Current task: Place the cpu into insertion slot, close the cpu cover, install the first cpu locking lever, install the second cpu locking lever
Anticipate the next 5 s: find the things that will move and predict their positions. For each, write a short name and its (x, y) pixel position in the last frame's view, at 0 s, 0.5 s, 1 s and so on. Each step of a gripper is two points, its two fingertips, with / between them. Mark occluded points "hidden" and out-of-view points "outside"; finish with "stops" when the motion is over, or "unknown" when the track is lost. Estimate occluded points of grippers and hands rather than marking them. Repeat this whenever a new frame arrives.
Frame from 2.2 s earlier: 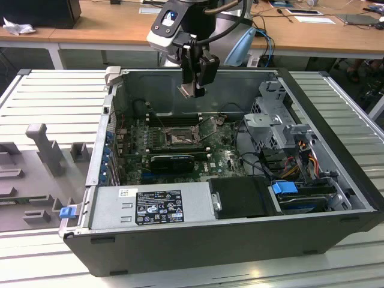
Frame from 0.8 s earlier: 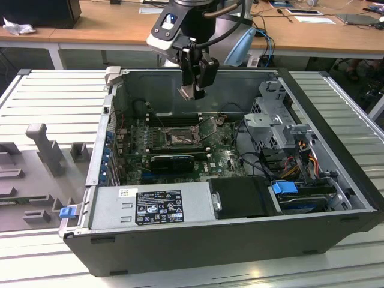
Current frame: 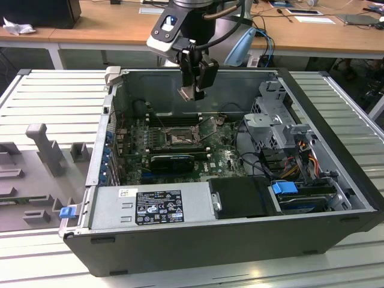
silver CPU chip: (191, 92) (191, 93) (191, 94) (191, 95) (191, 97) (190, 100) (190, 100) stops
gripper: (198, 100)/(188, 88) (198, 101)/(188, 89) (197, 101)/(188, 90) (197, 102)/(188, 90) (197, 105)/(188, 93) (196, 107)/(189, 95) (196, 107)/(190, 95) (196, 108)/(189, 96) stops

